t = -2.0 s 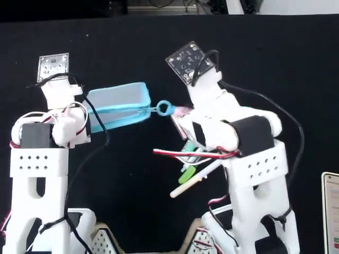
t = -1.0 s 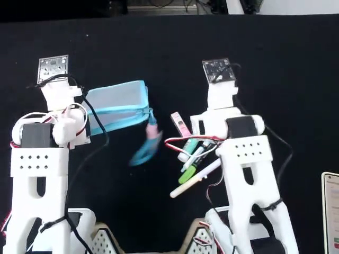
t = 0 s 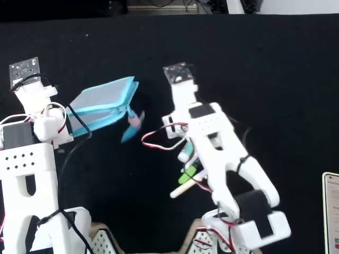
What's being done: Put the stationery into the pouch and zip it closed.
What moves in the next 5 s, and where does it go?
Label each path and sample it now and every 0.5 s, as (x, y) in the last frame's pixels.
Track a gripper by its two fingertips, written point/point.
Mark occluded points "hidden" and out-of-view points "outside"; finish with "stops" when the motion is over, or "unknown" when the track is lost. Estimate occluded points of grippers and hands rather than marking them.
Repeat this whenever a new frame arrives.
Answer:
pink eraser: hidden (182, 126) (231, 114) hidden (268, 161) (269, 160) (270, 158) hidden hidden hidden (272, 130)
right gripper: (177, 124)/(193, 119) (177, 124)/(186, 120) (227, 111)/(237, 110) (268, 138)/(277, 143) (273, 149)/(286, 156) (273, 151)/(286, 156) (272, 152)/(286, 156) (273, 151)/(285, 153) (274, 149)/(284, 148) (275, 149)/(285, 147) (270, 128)/(280, 126)

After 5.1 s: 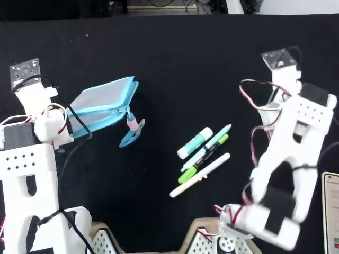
blue mesh zipper pouch: (101, 106) (101, 106) (101, 106) (101, 106) (107, 112) (114, 117) (115, 120) (120, 121) (122, 123) stops
pink eraser: (272, 130) hidden hidden (133, 117) (127, 115) (122, 113) (124, 112) (125, 112) (119, 119) (126, 124) (129, 125)
left gripper: (69, 119)/(71, 119) (69, 119)/(71, 119) (70, 119)/(72, 119) (70, 119)/(72, 119) (75, 120)/(78, 120) (81, 120)/(83, 120) (81, 121)/(83, 121) (84, 123)/(86, 123) stops
right gripper: (269, 123)/(279, 120) (243, 110)/(254, 105) (181, 112)/(193, 104) (119, 113)/(132, 102) (116, 113)/(127, 101) (112, 112)/(122, 100) (115, 111)/(125, 100) (115, 110)/(126, 99) (109, 121)/(119, 106) (116, 114)/(126, 102) (196, 86)/(212, 85)

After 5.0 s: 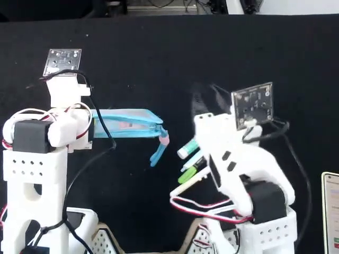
green and white glue stick: (194, 143) (194, 143) (195, 143) (195, 142) (196, 140) (197, 141) (197, 141) (196, 138) (198, 131) (200, 126) (201, 124)
right gripper: (196, 86)/(212, 85) (204, 118)/(221, 120) (202, 126)/(218, 129) (198, 128)/(213, 133) (193, 128)/(206, 130) (194, 125)/(207, 123) (194, 127)/(208, 127) (191, 125)/(203, 125) (191, 120)/(201, 117) (192, 115)/(202, 112) (193, 112)/(203, 109)

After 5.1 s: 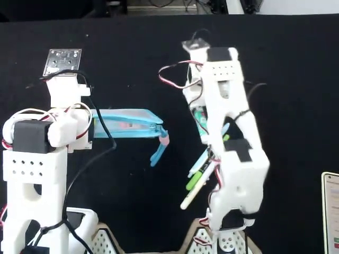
green and white glue stick: (201, 123) (239, 123) hidden hidden hidden hidden hidden (298, 155) hidden (169, 110) (125, 101)
right gripper: (193, 111)/(203, 108) (240, 117)/(251, 116) (282, 147)/(292, 151) (287, 152)/(297, 157) (287, 153)/(300, 160) (287, 152)/(297, 157) (291, 145)/(302, 148) (284, 135)/(296, 135) (233, 115)/(247, 108) (158, 110)/(178, 96) (115, 101)/(131, 87)

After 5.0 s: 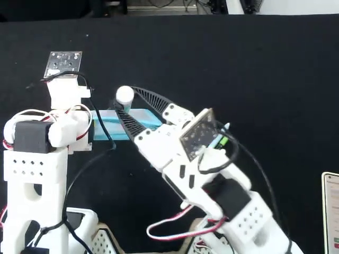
green and white glue stick: (125, 101) (127, 102) (128, 114) (123, 129) (115, 128) stops
light blue pen: (209, 150) (209, 150) (209, 150) (209, 150) (209, 150) (209, 150) (209, 150) (209, 150) (209, 146) (212, 136) hidden
green and black marker: (208, 162) (208, 162) (208, 162) (208, 162) hidden (208, 162) (208, 162) (208, 162) (209, 158) (215, 156) (219, 157)
right gripper: (115, 101)/(131, 87) (116, 104)/(135, 87) (119, 118)/(134, 104) (115, 137)/(127, 118) (138, 127)/(152, 114) (215, 113)/(234, 108) (223, 121)/(239, 125) (220, 125)/(234, 130) (218, 124)/(227, 127) (213, 111)/(220, 112) (227, 113)/(234, 113)

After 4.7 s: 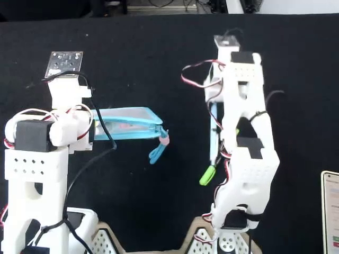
light blue pen: (214, 132) hidden hidden hidden hidden (304, 147) (252, 125) (189, 114) (142, 111) (127, 111) (125, 119)
right gripper: (211, 104)/(218, 104) (238, 119)/(244, 119) (264, 134)/(271, 135) (291, 148)/(298, 150) (294, 140)/(300, 140) (297, 132)/(303, 130) (244, 96)/(252, 92) (183, 87)/(192, 81) (141, 93)/(149, 85) (129, 96)/(137, 88) (124, 111)/(132, 102)

